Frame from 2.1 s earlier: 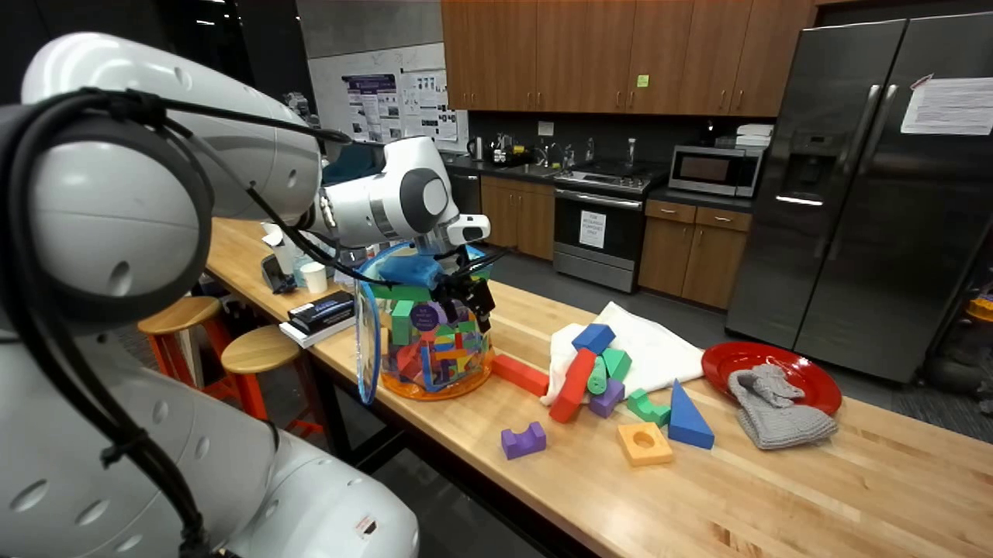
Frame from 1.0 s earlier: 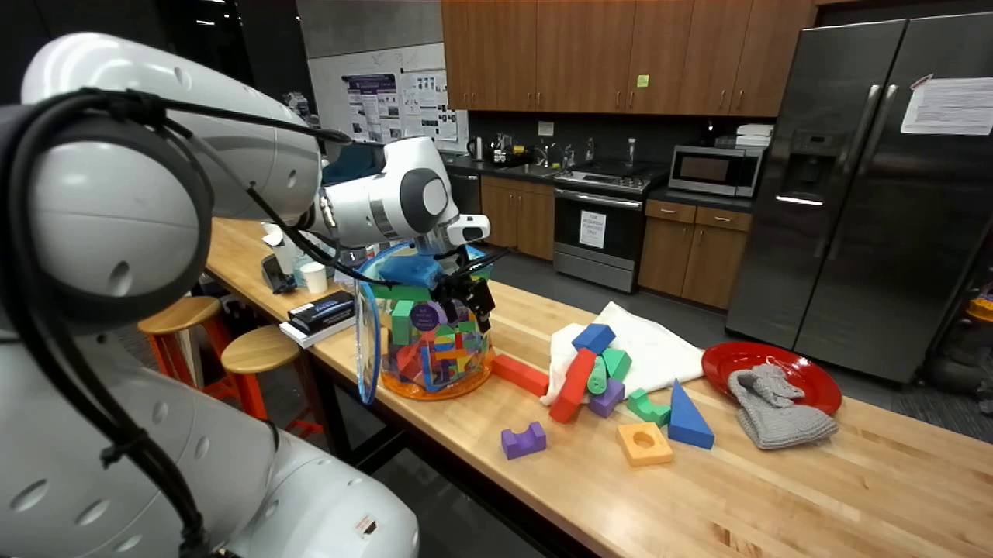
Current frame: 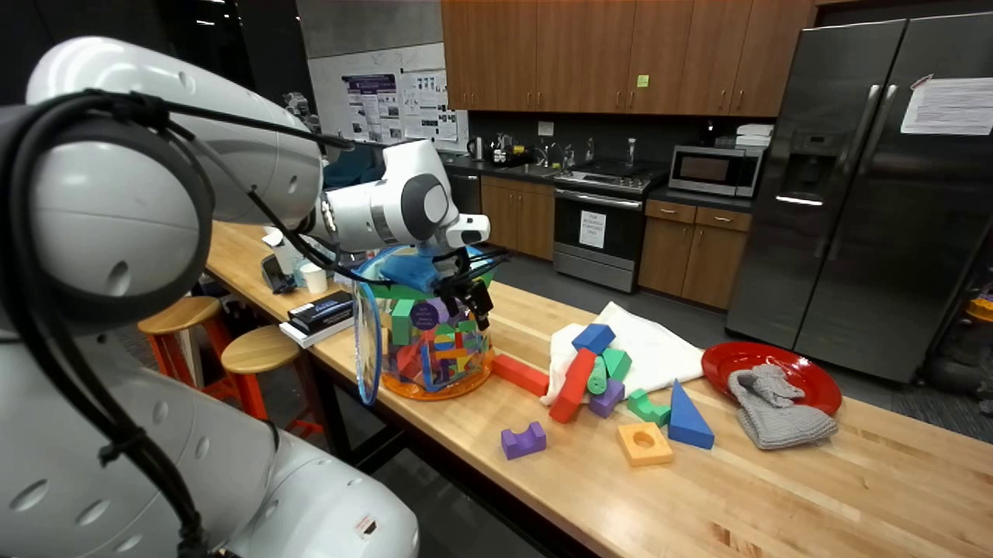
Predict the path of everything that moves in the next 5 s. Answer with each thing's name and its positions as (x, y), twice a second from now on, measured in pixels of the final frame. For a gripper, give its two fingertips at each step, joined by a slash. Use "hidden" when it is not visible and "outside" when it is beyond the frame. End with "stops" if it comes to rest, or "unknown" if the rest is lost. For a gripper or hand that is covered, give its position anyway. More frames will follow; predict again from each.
gripper: (484, 328)/(456, 316) (494, 322)/(465, 312) (546, 281)/(510, 272) (550, 277)/(514, 268) (548, 278)/(512, 269) (549, 281)/(515, 272) (557, 287)/(522, 279) (570, 284)/(535, 281) (584, 270)/(551, 272) stops

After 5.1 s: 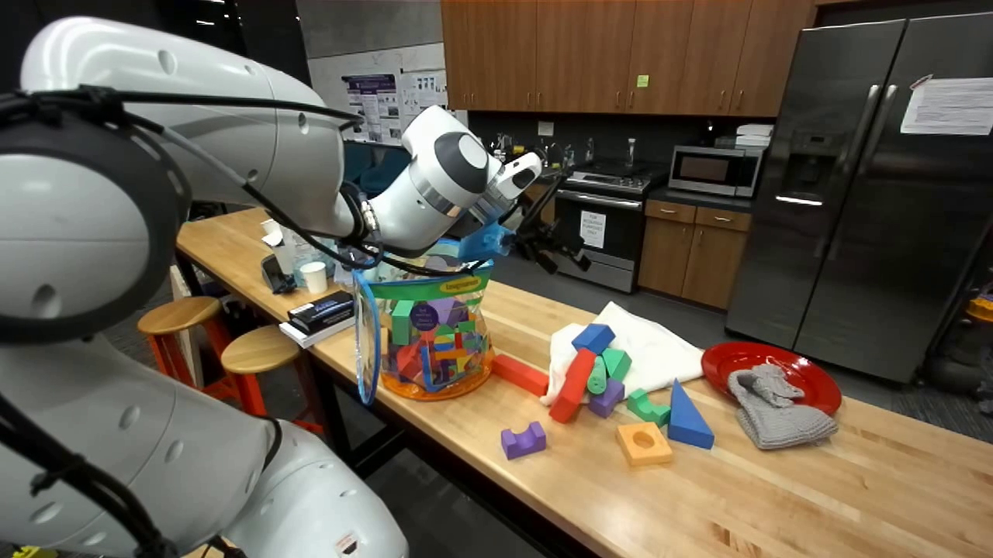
gripper: (588, 268)/(556, 271) (586, 273)/(557, 275) (576, 285)/(555, 283) (571, 286)/(553, 283) (564, 294)/(549, 290) (551, 303)/(542, 297) (547, 303)/(539, 297) (546, 304)/(539, 298) (530, 318)/(530, 310) (501, 325)/(511, 314) (492, 325)/(505, 313)

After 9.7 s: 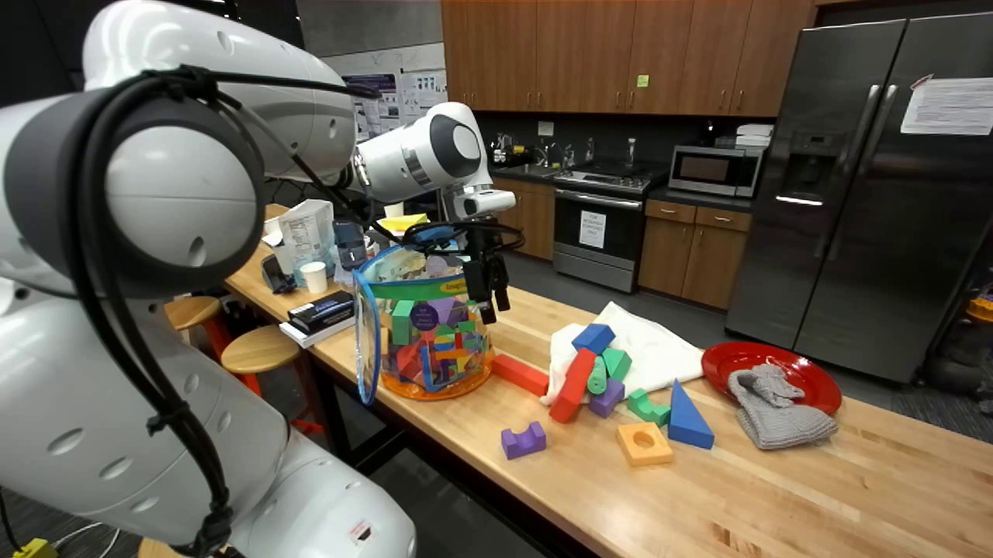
gripper: (492, 324)/(505, 312) (487, 323)/(499, 311) (493, 337)/(505, 322) (493, 378)/(506, 361) (497, 400)/(511, 381) (500, 406)/(516, 385) (500, 408)/(516, 386) (501, 413)/(517, 390) stops

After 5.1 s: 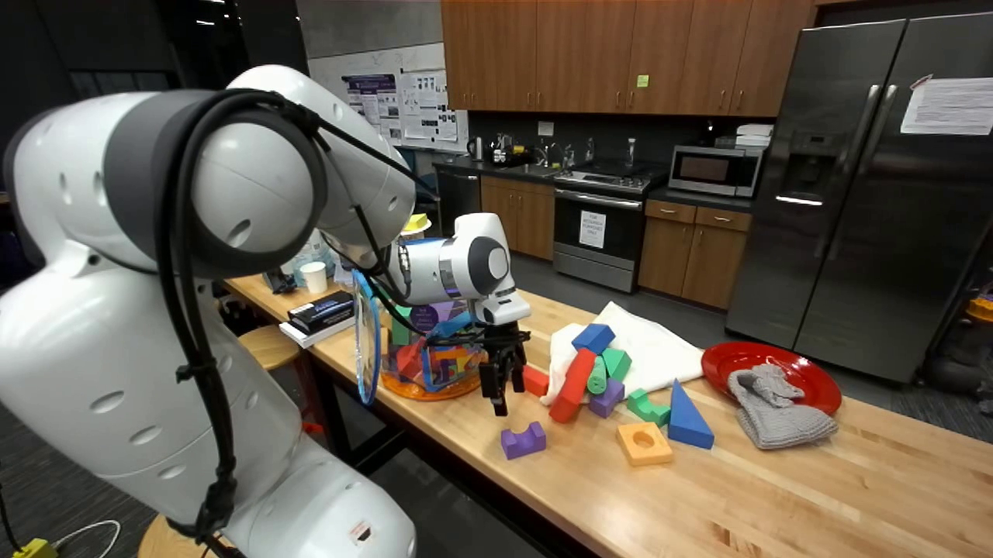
gripper: (503, 415)/(519, 393) (503, 415)/(519, 393) (501, 416)/(517, 394) (500, 419)/(517, 398) (496, 417)/(516, 396) (497, 412)/(519, 390) (500, 398)/(523, 372) (506, 392)/(528, 364) (510, 389)/(530, 359) (532, 404)/(551, 375) (531, 403)/(549, 373)

